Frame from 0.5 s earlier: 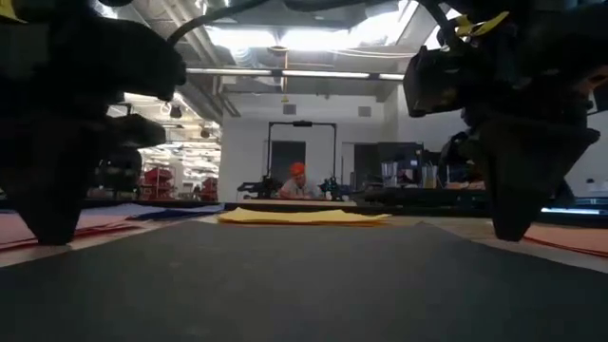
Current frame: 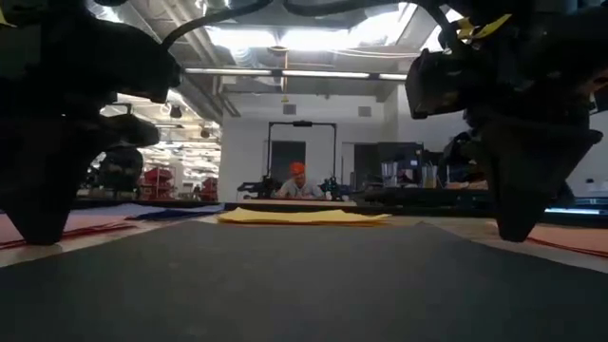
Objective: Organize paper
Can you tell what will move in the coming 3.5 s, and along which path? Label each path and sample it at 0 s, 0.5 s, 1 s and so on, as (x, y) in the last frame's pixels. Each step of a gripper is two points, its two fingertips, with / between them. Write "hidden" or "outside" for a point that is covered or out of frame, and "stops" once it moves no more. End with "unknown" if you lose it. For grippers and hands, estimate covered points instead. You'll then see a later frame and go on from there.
left gripper: (47, 243)/(39, 244) (35, 219)/(26, 217) (23, 195)/(13, 190) (75, 147)/(59, 159) (127, 99)/(105, 127) (151, 81)/(115, 114) (155, 83)/(105, 113) (157, 85)/(105, 115)
right gripper: (509, 239)/(516, 241) (509, 239)/(516, 241) (509, 239)/(516, 241) (491, 180)/(503, 194) (474, 121)/(490, 146) (472, 98)/(501, 129) (479, 99)/(522, 131) (479, 98)/(522, 130)

